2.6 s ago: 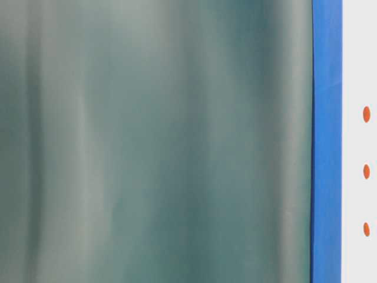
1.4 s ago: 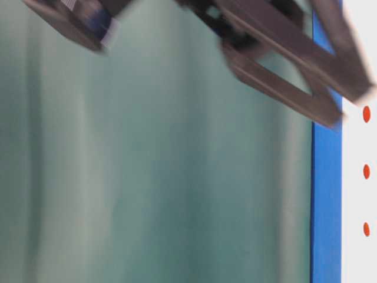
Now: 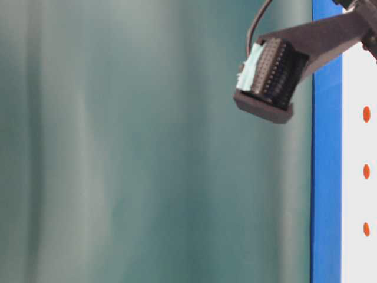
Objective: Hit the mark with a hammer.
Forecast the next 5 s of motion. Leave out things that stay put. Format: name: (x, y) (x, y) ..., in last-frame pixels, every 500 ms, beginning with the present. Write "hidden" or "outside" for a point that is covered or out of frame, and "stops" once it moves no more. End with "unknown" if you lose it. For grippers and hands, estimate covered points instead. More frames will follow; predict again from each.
wooden mallet: hidden hidden (309, 206) (278, 200) (234, 187) (202, 190) (186, 192) (185, 192) (185, 190) (186, 190) (188, 192)
robot's left gripper: outside outside outside outside outside outside outside outside outside (137, 281) (136, 278)
robot's right gripper: outside outside (279, 110) (245, 138) (220, 145) (183, 155) (175, 157) (175, 157) (176, 156) (177, 156) (182, 156)

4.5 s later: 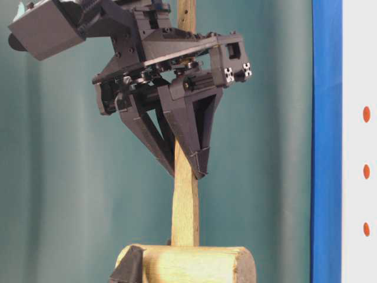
wooden mallet: (186, 190) (188, 192) (202, 190) (217, 187) (229, 186) (234, 188) (232, 189) (230, 190) (236, 191) (250, 176) (247, 160)
robot's left gripper: (137, 281) (136, 278) (138, 278) (140, 278) outside outside outside outside outside outside outside
robot's right gripper: (177, 156) (182, 156) (188, 155) (210, 141) (202, 133) (234, 142) (242, 149) (236, 152) (238, 151) (253, 112) (252, 91)

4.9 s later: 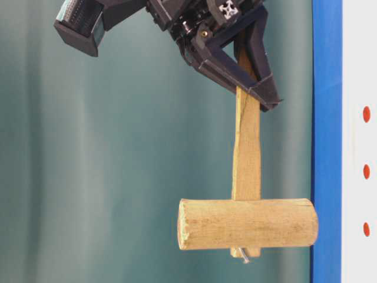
wooden mallet: (247, 159) (246, 162) (242, 164) (282, 165) (308, 155) (263, 128) (278, 117) (302, 110) (257, 89) (256, 82) (305, 80)
robot's right gripper: (253, 91) (252, 95) (247, 116) (264, 117) (328, 115) (257, 68) (262, 61) (323, 55) (268, 12) (265, 0) outside

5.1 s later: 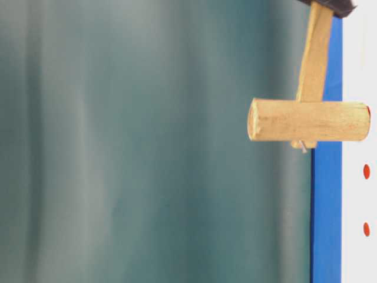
wooden mallet: (312, 80) (255, 84) (253, 132) (250, 179) (248, 186) (249, 186) (247, 187) (246, 189) (242, 190) (242, 194) (246, 200)
robot's left gripper: outside outside outside outside outside outside (187, 279) (190, 270) (192, 269) (181, 278) (199, 282)
robot's right gripper: (330, 1) (266, 4) (260, 40) (256, 134) (253, 144) (253, 144) (251, 145) (249, 148) (244, 151) (233, 157) (230, 159)

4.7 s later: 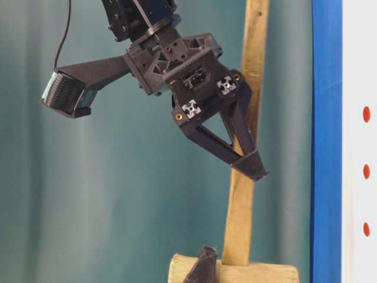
wooden mallet: (242, 196) (249, 202) (256, 208) (261, 212) (262, 212) (263, 212) (265, 210) (279, 205) (298, 198) (318, 191) hidden
robot's left gripper: (184, 280) outside outside outside outside outside outside outside outside outside outside
robot's right gripper: (232, 158) (225, 162) (223, 163) (258, 170) (262, 173) (262, 173) (263, 174) (257, 139) (253, 93) (271, 77) (364, 121)

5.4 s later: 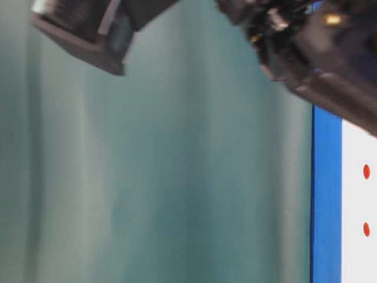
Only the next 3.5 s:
robot's right gripper: outside outside outside outside outside (285, 122) (233, 104) (206, 54)

